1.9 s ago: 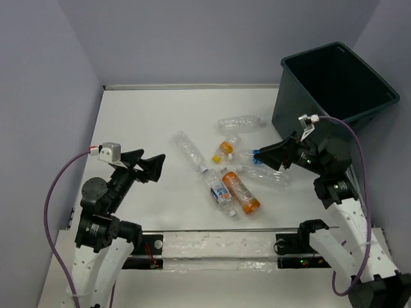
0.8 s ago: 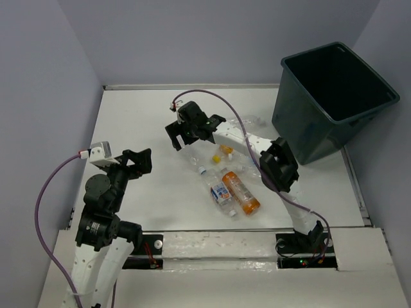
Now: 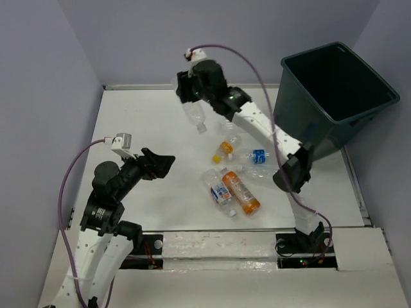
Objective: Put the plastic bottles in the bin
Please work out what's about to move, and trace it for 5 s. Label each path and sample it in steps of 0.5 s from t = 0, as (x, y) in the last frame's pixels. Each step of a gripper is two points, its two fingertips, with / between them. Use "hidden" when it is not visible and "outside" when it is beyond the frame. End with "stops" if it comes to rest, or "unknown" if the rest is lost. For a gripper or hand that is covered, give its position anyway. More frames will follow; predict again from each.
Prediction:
clear plastic bottle: (189, 105) (269, 100) hidden hidden hidden hidden hidden hidden hidden hidden hidden
bottle with white, blue and orange label: (220, 192) (220, 192) (220, 192) (219, 191) (207, 187) (199, 172) (197, 164) (213, 133) (247, 98) (267, 83) (273, 83)
orange bottle: (240, 191) (240, 191) (240, 191) (243, 190) (237, 193) (234, 194) (250, 123) (309, 76) hidden hidden hidden
robot's left gripper: (157, 156)/(175, 156) (188, 178)/(203, 176) (204, 184)/(224, 183) (206, 179)/(225, 179) (198, 174)/(214, 174) (187, 157)/(205, 156) (184, 151)/(202, 149) (200, 122)/(218, 121) (237, 70)/(257, 71) (261, 66)/(279, 69) (262, 75)/(282, 78)
robot's right gripper: (179, 90)/(191, 86) outside/(382, 5) (298, 53)/(324, 59) (237, 151)/(255, 147) (230, 180)/(247, 174) (225, 190)/(237, 185) (231, 140)/(239, 137) (339, 39)/(361, 47) (304, 67)/(330, 68) (266, 114)/(276, 104) (264, 110)/(269, 105)

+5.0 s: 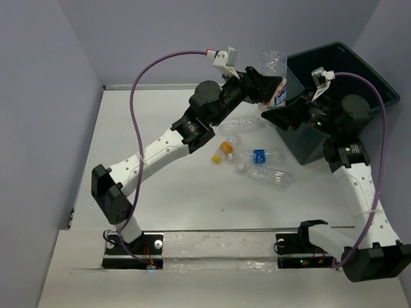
bottle with white, blue and orange label: (273, 83) (291, 63) hidden hidden hidden hidden hidden hidden hidden hidden hidden
small bottle with yellow cap: (227, 148) (227, 148) (227, 148) (227, 148) (227, 148) (226, 147) (219, 145) (223, 146) (229, 142) (330, 67) hidden
robot's left gripper: (262, 75)/(282, 78) (233, 75)/(258, 79) (207, 130)/(230, 133) (205, 142)/(227, 148) (213, 140)/(231, 146) (219, 146)/(231, 151) (207, 146)/(221, 149) (214, 153)/(226, 159) (214, 152)/(230, 161) (231, 152)/(248, 164) (250, 164)/(262, 182)
robot's right gripper: (264, 110)/(269, 105) (272, 87)/(281, 86) (329, 53)/(353, 63) (318, 71)/(340, 79) (271, 115)/(285, 116) (252, 130)/(265, 128) (236, 140)/(251, 140) (216, 148)/(230, 148) (220, 133)/(232, 133) (340, 38)/(363, 49) (314, 72)/(339, 80)

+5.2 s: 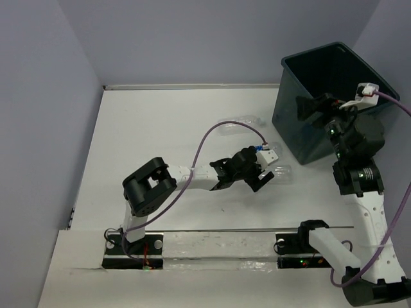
clear plastic bottle: (266, 175) (268, 171) (263, 167) (261, 162) (279, 118) hidden hidden hidden hidden hidden hidden
bottle with blue label: (257, 153) (257, 153) (257, 153) (257, 153) (257, 153) (257, 153) (258, 153) (257, 152) (254, 144) (260, 149) (307, 72)
robot's left gripper: (252, 164)/(264, 182) (255, 173)/(259, 179) (253, 170)/(260, 177) (252, 174)/(259, 180) (229, 157)/(248, 171) (231, 140)/(249, 153) (242, 141)/(256, 156) (238, 155)/(247, 166) (241, 148)/(252, 158) (245, 152)/(258, 166) (223, 108)/(243, 118)
robot's right gripper: (298, 94)/(318, 99) (276, 135)/(292, 137) (278, 150)/(295, 154) (270, 150)/(280, 154) (285, 105)/(297, 107) (352, 52)/(370, 64) (336, 64)/(362, 76) (289, 117)/(306, 121) (272, 133)/(284, 139) (264, 130)/(269, 132) (324, 47)/(340, 54)

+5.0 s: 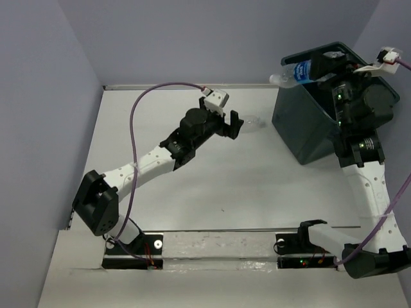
bottle with blue label: (306, 70) (327, 102) (330, 112) (330, 113) (330, 113) (330, 113) (330, 113) (330, 113) hidden hidden (329, 114)
clear plastic bottle: (241, 124) (241, 124) (241, 124) (232, 127) (229, 152) (237, 178) (246, 183) (263, 161) (328, 62) hidden (334, 125)
robot's left gripper: (223, 111)/(243, 122) (233, 104)/(248, 118) (230, 113)/(242, 128) (219, 125)/(229, 135) (219, 142)/(228, 147) (221, 149)/(235, 159) (210, 165)/(228, 173) (192, 153)/(212, 158) (155, 146)/(175, 149) (151, 152)/(173, 156) (154, 139)/(176, 145)
robot's right gripper: (318, 50)/(334, 57) (350, 51)/(377, 67) (330, 62)/(356, 72) (300, 95)/(320, 98) (268, 128)/(281, 130) (246, 137)/(261, 139) (242, 172)/(260, 175) (246, 170)/(254, 172) (357, 36)/(373, 43) (328, 55)/(356, 62) (332, 83)/(357, 84)

